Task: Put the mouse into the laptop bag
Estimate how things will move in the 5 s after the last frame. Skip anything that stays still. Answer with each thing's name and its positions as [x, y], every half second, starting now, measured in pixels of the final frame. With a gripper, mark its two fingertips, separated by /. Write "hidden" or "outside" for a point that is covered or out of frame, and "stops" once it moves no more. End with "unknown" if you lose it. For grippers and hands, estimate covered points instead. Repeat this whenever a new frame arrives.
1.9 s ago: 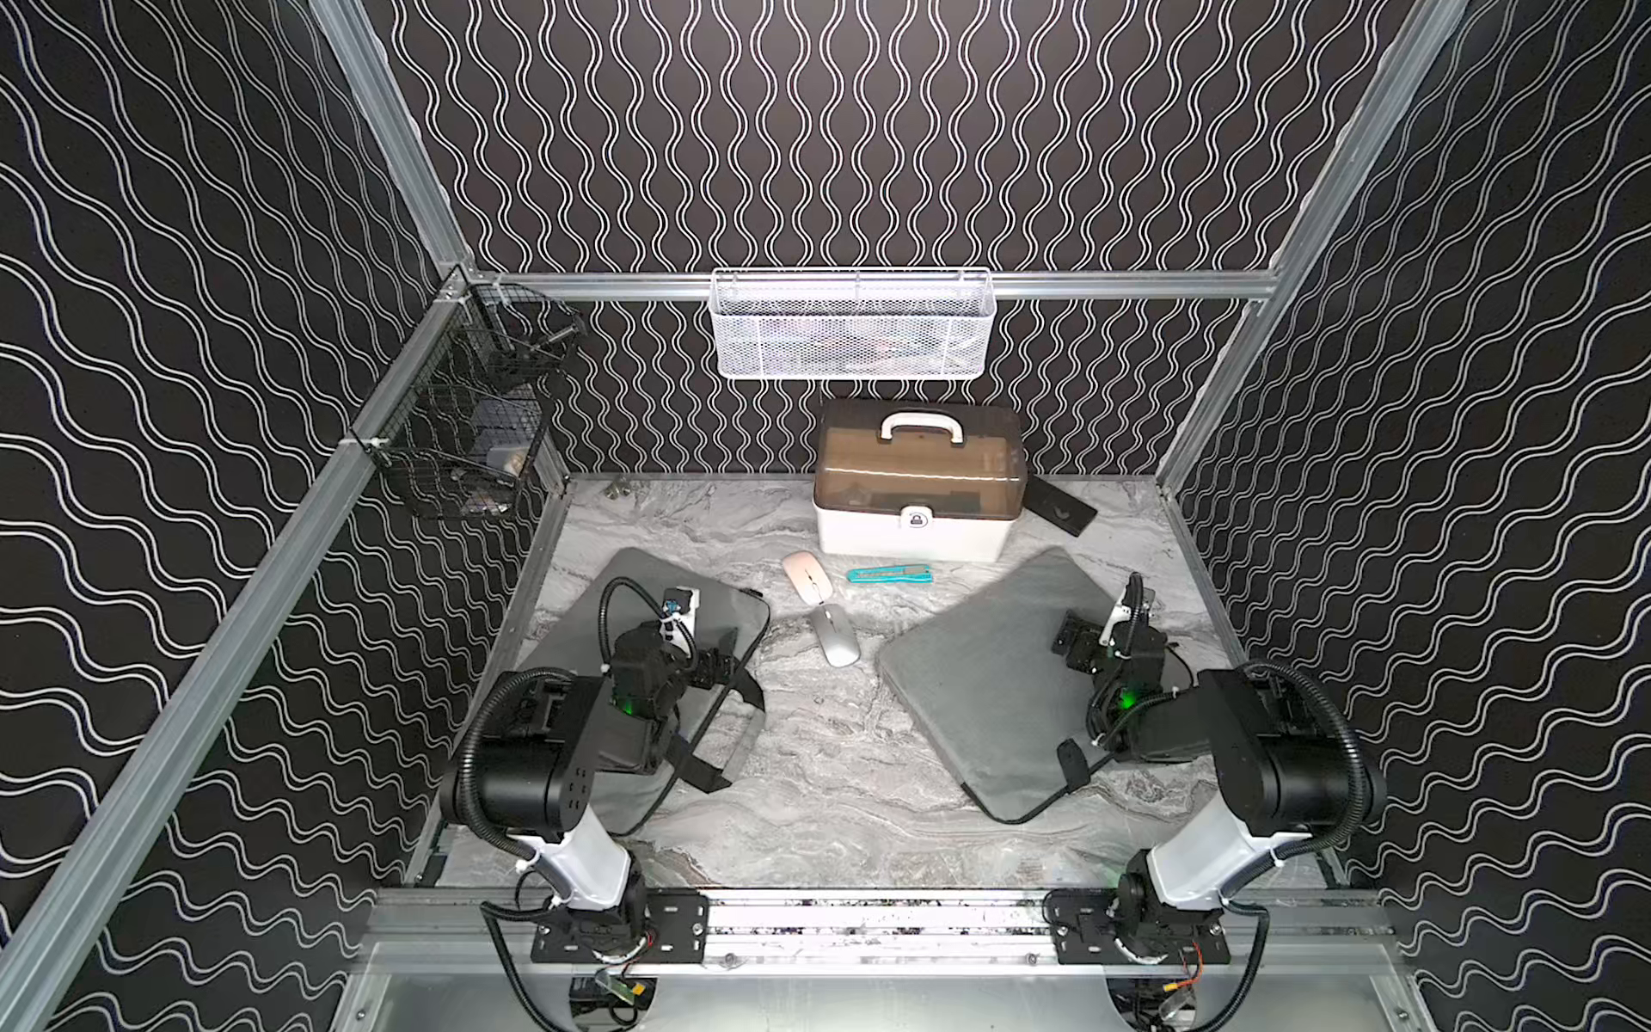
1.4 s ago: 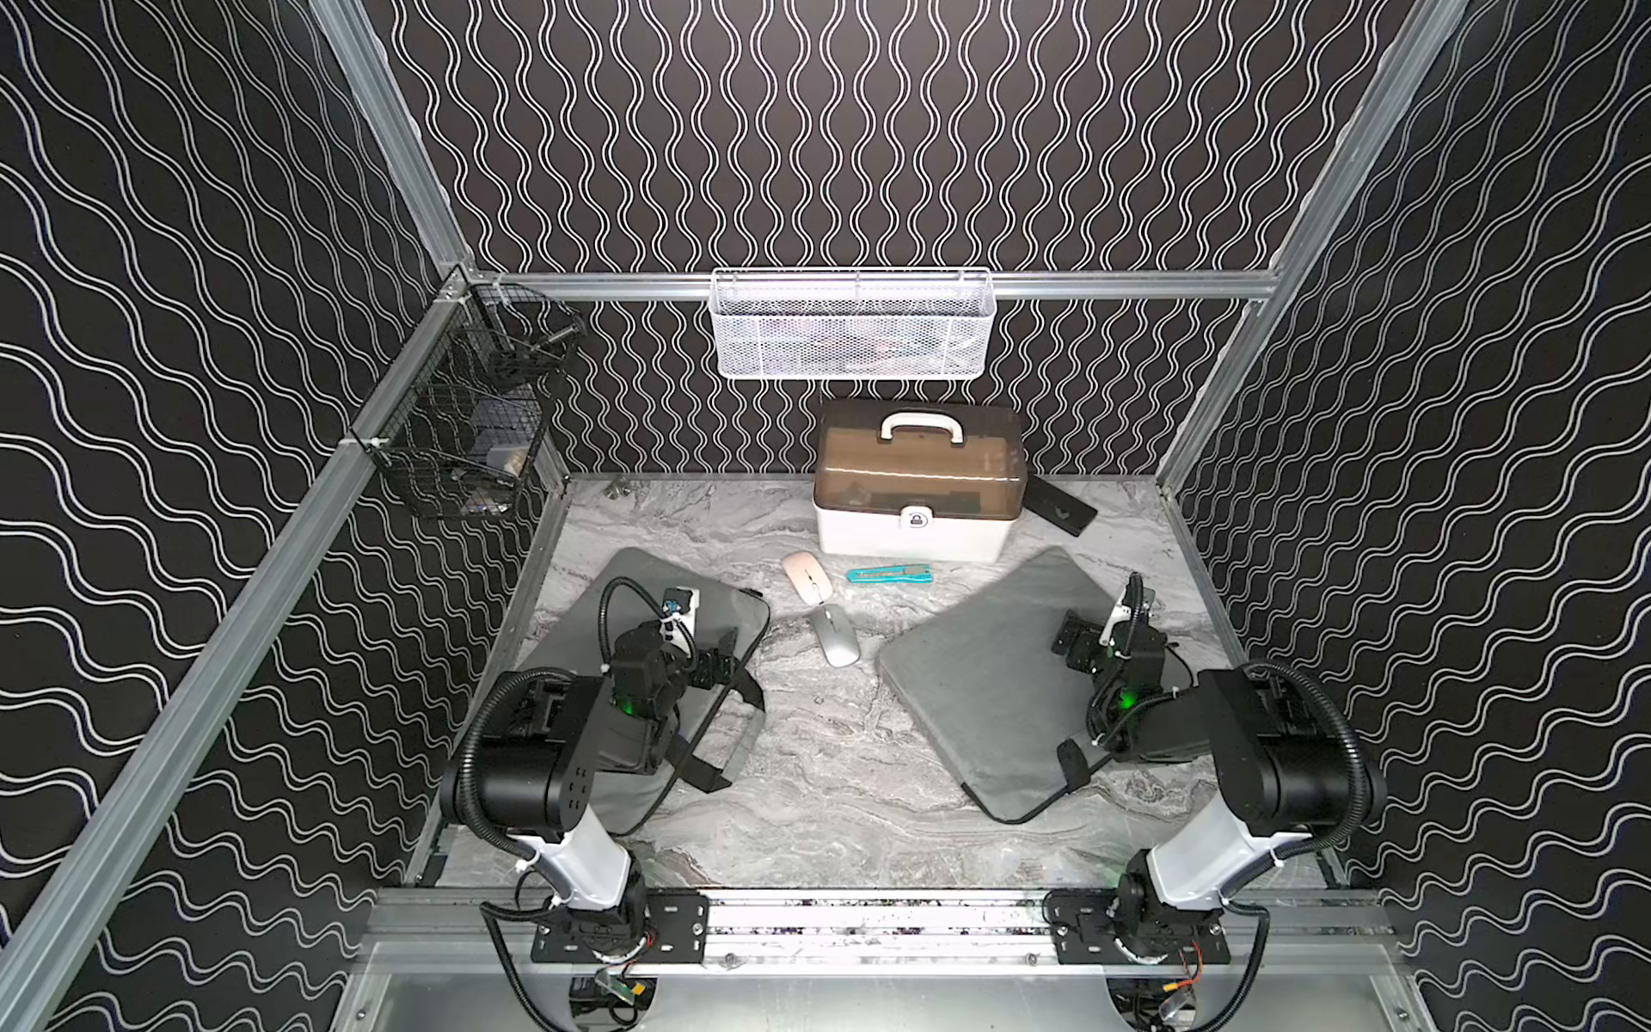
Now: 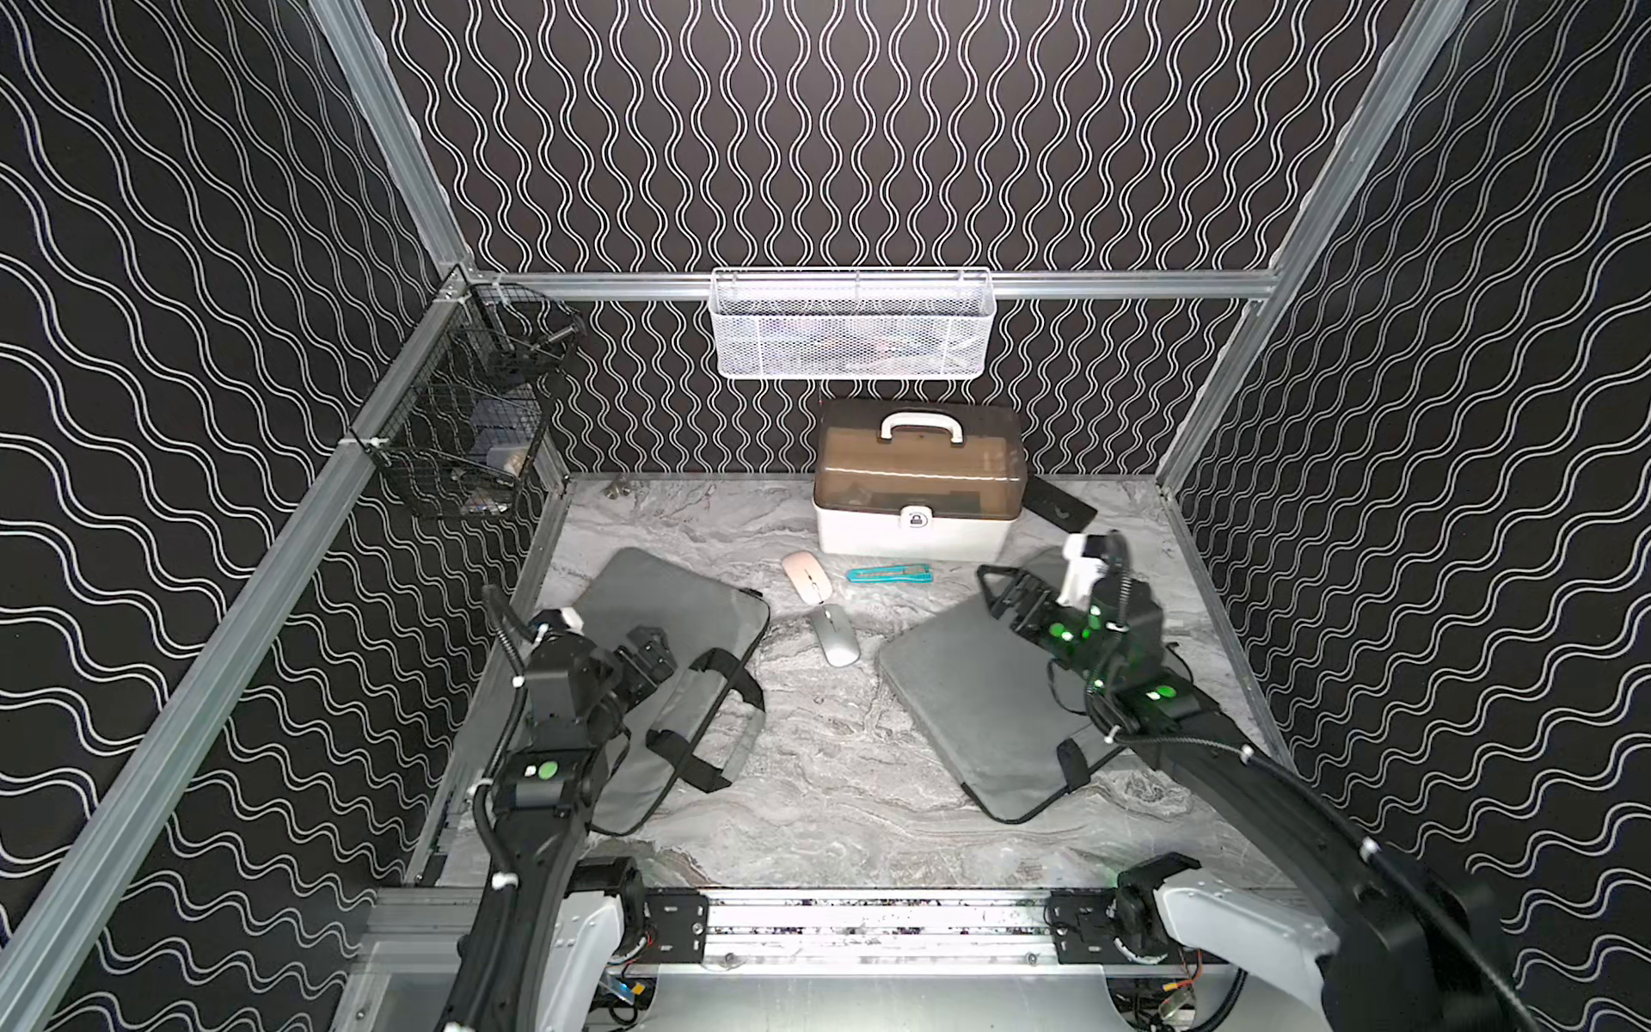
gray laptop bag with black handles: [627, 679] [627, 679] [628, 679] [631, 681] [686, 677] [668, 686] [667, 684] [676, 678] [684, 672] [688, 662] [691, 650]
robot's left gripper: [612, 672]/[663, 632] [559, 772]/[602, 706] [561, 790]/[600, 720] [561, 795]/[600, 721] [596, 813]/[629, 741] [628, 823]/[658, 754] [590, 749]/[623, 700] [588, 762]/[628, 697] [621, 830]/[656, 762] [601, 771]/[640, 711] [557, 739]/[593, 679]
robot's right gripper: [979, 570]/[1019, 594] [765, 679]/[815, 679] [713, 683]/[763, 683] [732, 662]/[745, 663] [807, 630]/[810, 631] [776, 668]/[778, 668] [765, 710]/[773, 711] [782, 677]/[836, 669] [810, 666]/[856, 662] [760, 749]/[800, 734] [817, 677]/[868, 673]

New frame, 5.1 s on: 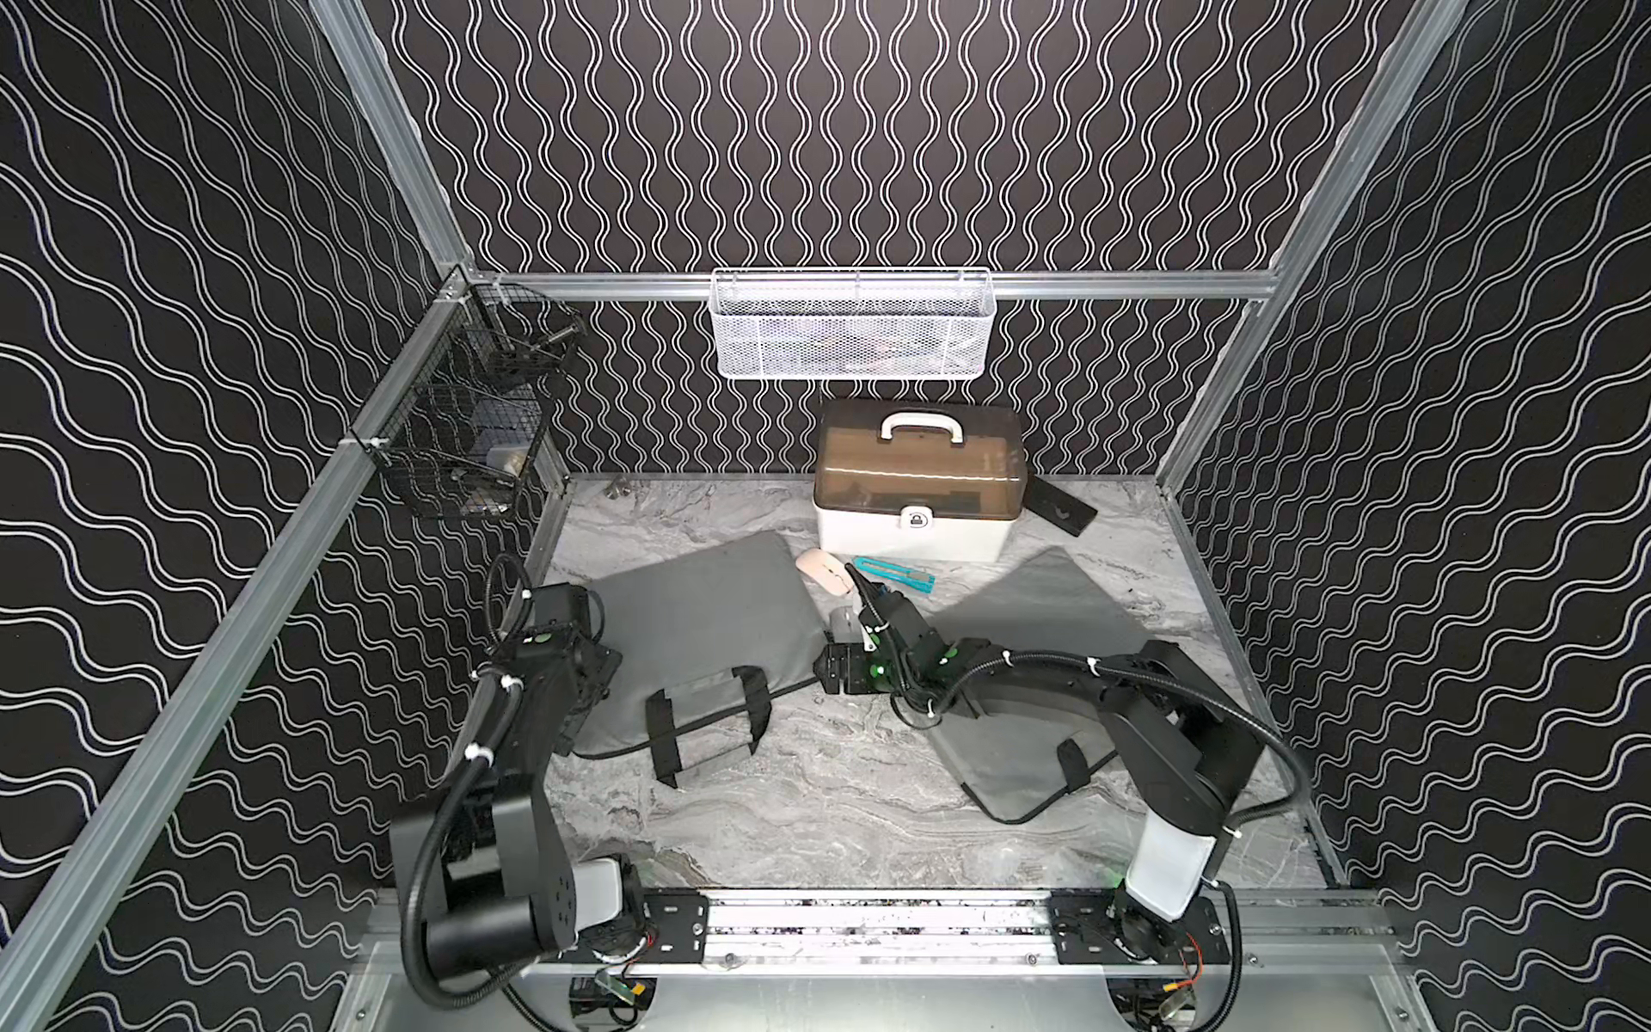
gray laptop bag with black handles: [691, 648] [678, 642] [684, 681] [676, 680] [676, 669] [677, 666] stops
robot's left gripper: [558, 735]/[594, 674] [602, 771]/[638, 706] [633, 788]/[667, 724] [639, 775]/[662, 733] [615, 743]/[642, 704] [608, 746]/[636, 705] [609, 752]/[638, 709] [611, 751]/[641, 706] [635, 781]/[667, 718] [654, 722]/[655, 719] [646, 725]/[647, 719]
robot's right gripper: [814, 667]/[863, 664] [812, 668]/[821, 667] [794, 751]/[796, 750] [800, 742]/[838, 727] [823, 750]/[850, 726] [786, 753]/[806, 727] [782, 759]/[795, 741] [790, 752]/[791, 750] [821, 722]/[823, 721] [807, 754]/[808, 752] [769, 795]/[770, 794]

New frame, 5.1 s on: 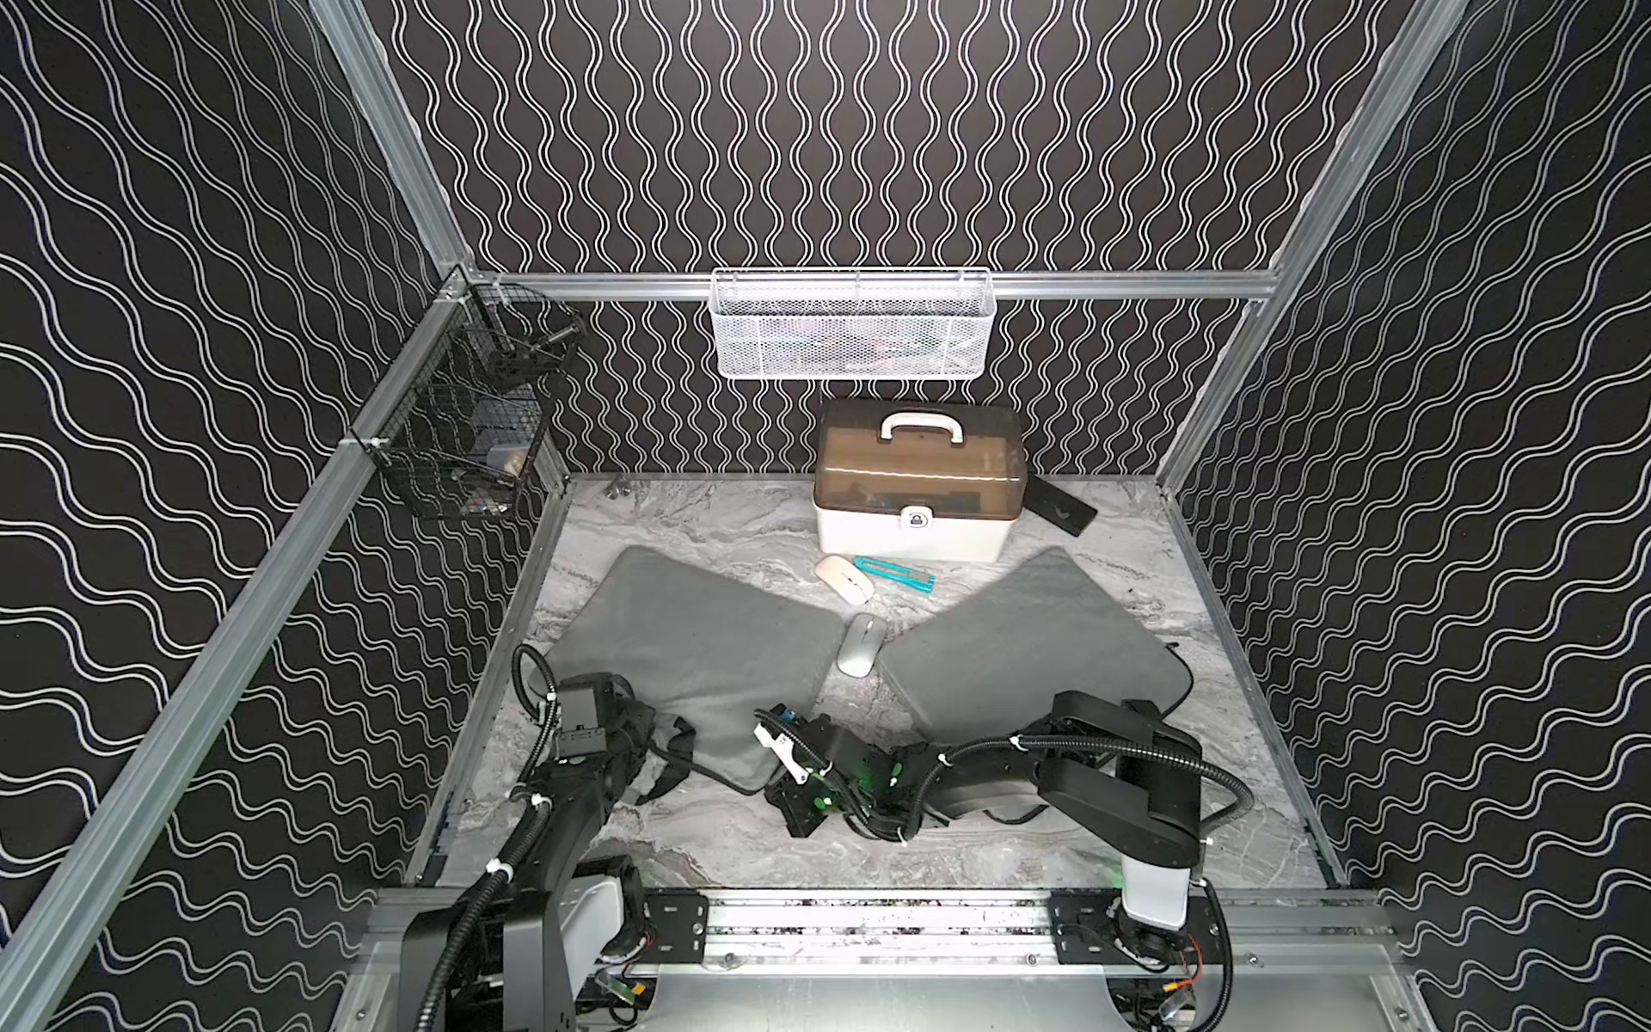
gray laptop bag with black handles: [689, 666] [689, 676] [710, 670] [715, 652] [704, 656] [702, 647] [702, 633] [694, 625] [676, 627] [671, 631] [693, 609]
silver mouse: [859, 642] [859, 642] [872, 634] hidden [890, 624] hidden hidden hidden [890, 627] hidden [893, 624]
robot's left gripper: [642, 727]/[644, 722] [608, 775]/[624, 736] [585, 783]/[613, 732] [600, 752]/[624, 705] [604, 730]/[606, 724] [588, 765]/[593, 752] [603, 753]/[636, 697] [656, 708]/[705, 666] [606, 721]/[663, 670] [689, 675]/[739, 640] [703, 653]/[748, 621]
robot's right gripper: [766, 796]/[767, 795] [841, 739]/[842, 738] [864, 703]/[865, 703] [854, 674]/[855, 674] [838, 701]/[840, 701] [834, 662]/[835, 662] [816, 642]/[818, 642] [826, 626]/[827, 626] [827, 619]/[828, 619] [824, 638]/[825, 638] [822, 670]/[823, 670]

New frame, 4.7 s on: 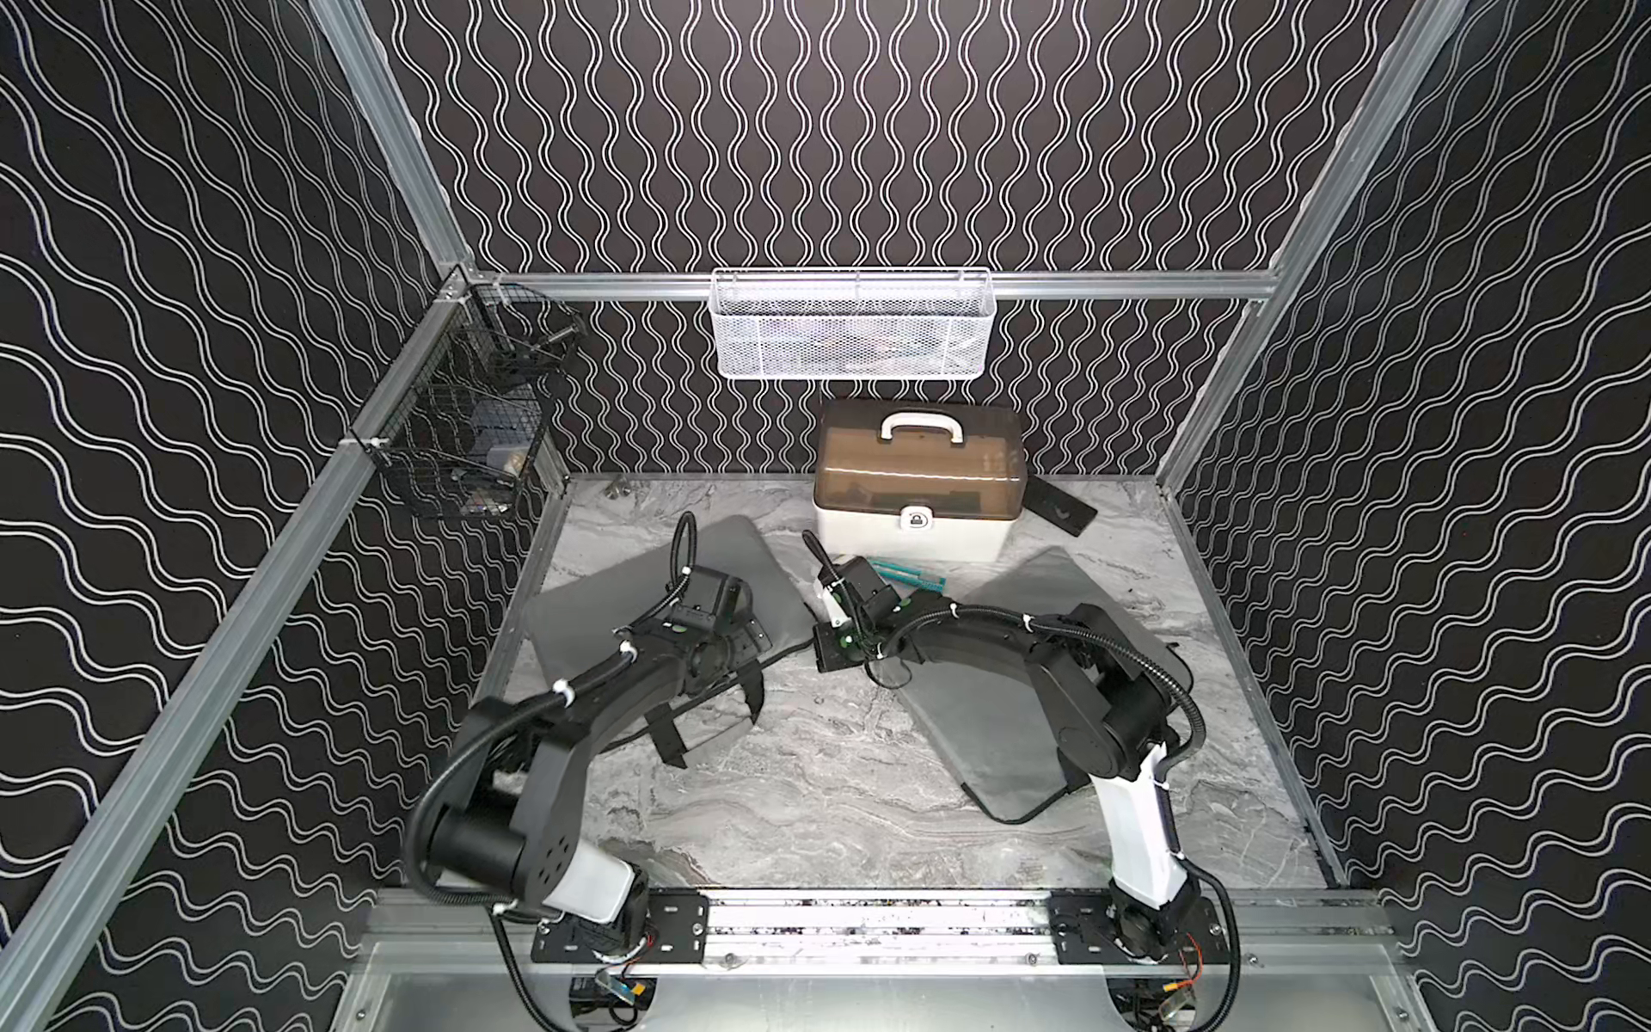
gray laptop bag with black handles: [668, 632] [709, 593] [712, 595] [715, 596] [721, 586] [725, 598] [694, 611] [689, 624] [663, 635] stops
robot's left gripper: [709, 668]/[757, 636] [704, 645]/[748, 612] [693, 669]/[741, 630] [568, 735]/[608, 675] [596, 692]/[619, 650] [625, 662]/[626, 660] [613, 705]/[614, 704] [613, 740]/[613, 738] [618, 759]/[618, 758] [643, 761]/[644, 759] [645, 757]/[646, 756]
robot's right gripper: [818, 651]/[819, 651] [808, 687]/[809, 686] [799, 681]/[800, 681] [848, 626]/[849, 626] [852, 619]/[853, 619] [799, 659]/[800, 659] [810, 647]/[811, 647] [838, 622]/[839, 622] [824, 595]/[825, 595] [826, 610]/[827, 611] [807, 633]/[808, 634]

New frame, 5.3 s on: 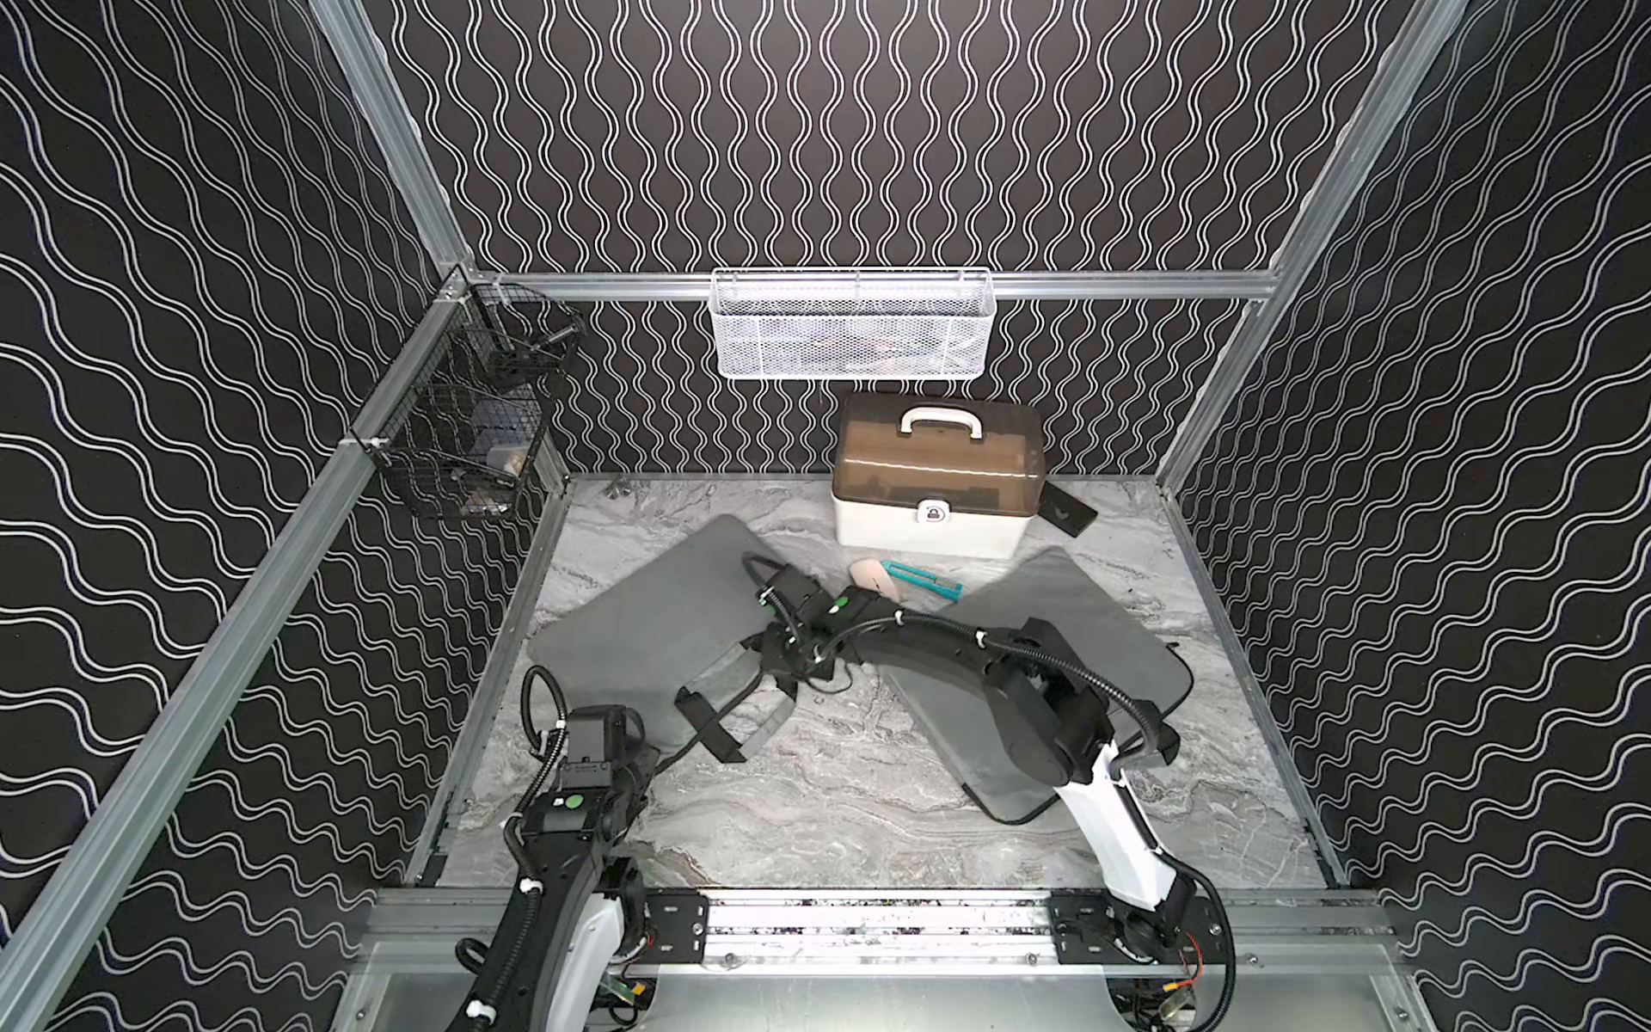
gray laptop bag with black handles: [671, 642] [681, 630] [681, 610] [679, 606] [693, 606] [712, 610] [719, 628] [671, 633] [697, 640] stops
robot's left gripper: [641, 764]/[641, 762] [626, 767]/[644, 729] [608, 760]/[647, 703] [615, 737]/[652, 684] [637, 709]/[648, 692] [649, 692]/[652, 687] [640, 712]/[642, 706] [614, 749]/[640, 707] [619, 737]/[657, 683] [620, 734]/[657, 677] [624, 710]/[625, 708]
robot's right gripper: [772, 667]/[774, 667] [765, 690]/[767, 690] [783, 632]/[785, 632] [776, 643]/[777, 643] [754, 663]/[756, 663] [723, 727]/[724, 727] [733, 727]/[734, 727] [773, 671]/[775, 671] [800, 665]/[802, 665] [797, 666]/[798, 666] [779, 706]/[780, 706]

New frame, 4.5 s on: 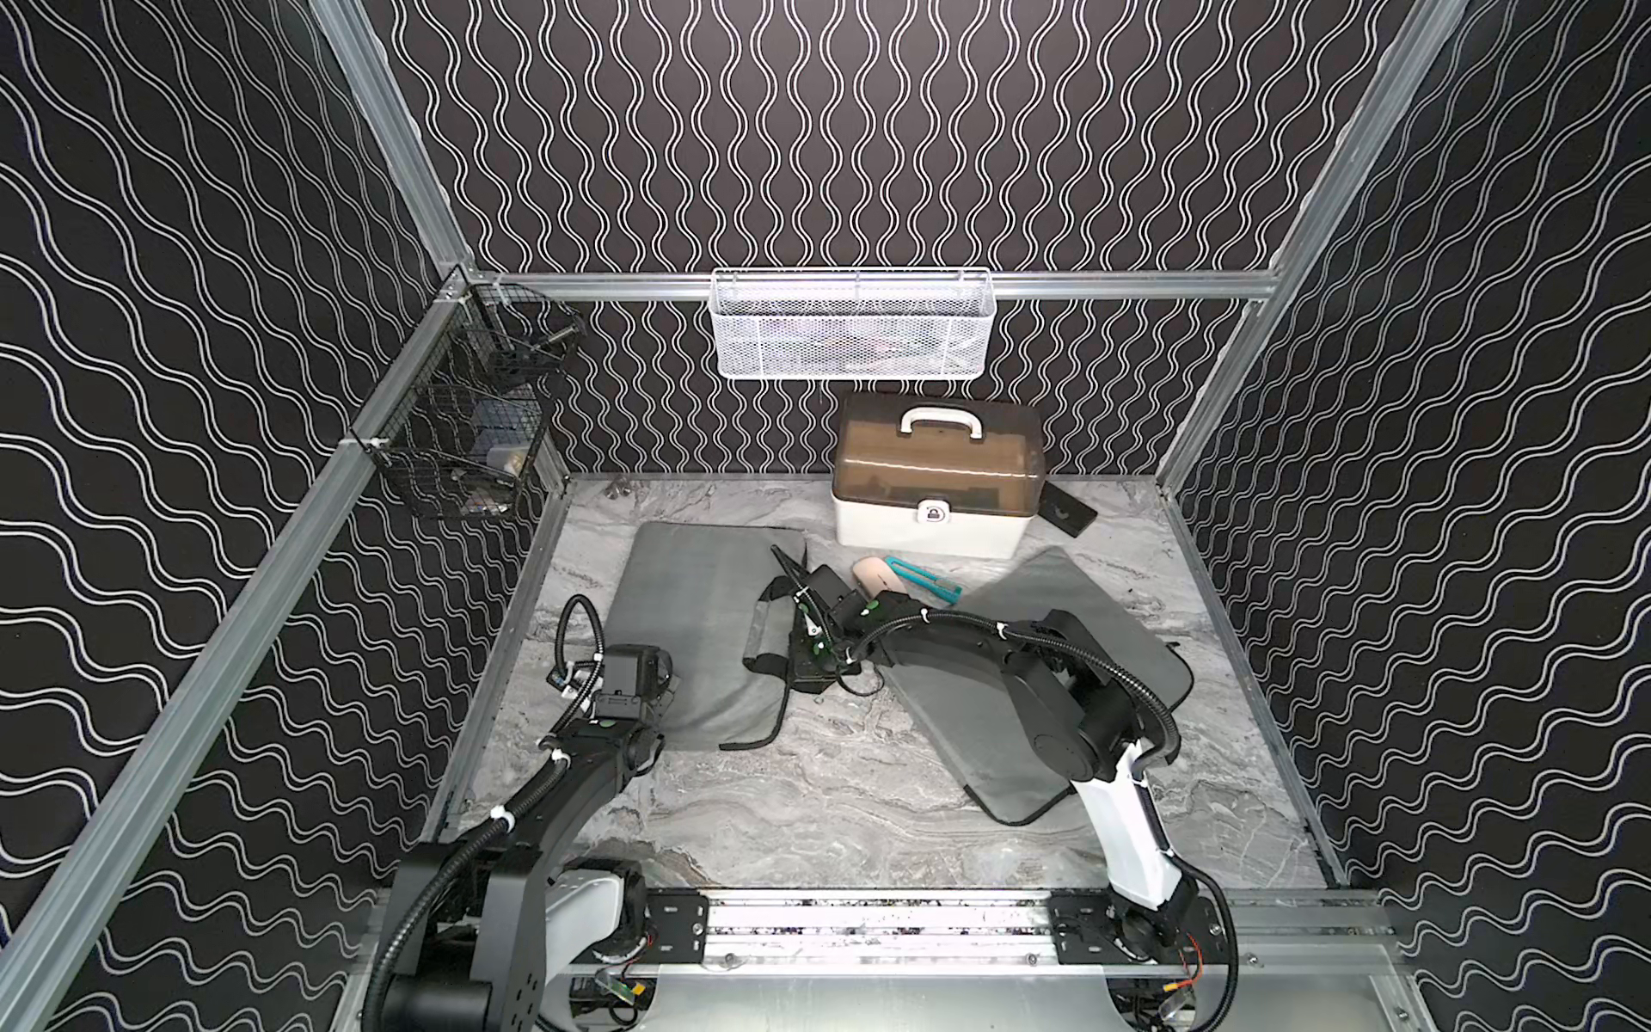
gray laptop bag with black handles: [699, 635] [702, 633] [705, 631] [706, 626] [703, 621] [699, 628] [679, 635] [636, 641] [654, 624] [683, 609] [691, 623]
robot's left gripper: [620, 734]/[657, 677] [624, 710]/[625, 708] [620, 722]/[631, 700] [640, 743]/[670, 689] [666, 708]/[672, 696] [651, 711]/[653, 705] [639, 724]/[642, 718] [618, 750]/[620, 743] [629, 754]/[653, 698] [661, 709]/[675, 683] [661, 714]/[664, 708]
robot's right gripper: [797, 666]/[798, 666] [779, 707]/[780, 706] [777, 727]/[779, 727] [788, 679]/[789, 679] [779, 669]/[781, 669] [752, 714]/[754, 713] [736, 771]/[737, 770] [747, 727]/[749, 727] [783, 680]/[784, 680] [786, 679]/[787, 679] [788, 718]/[789, 718]

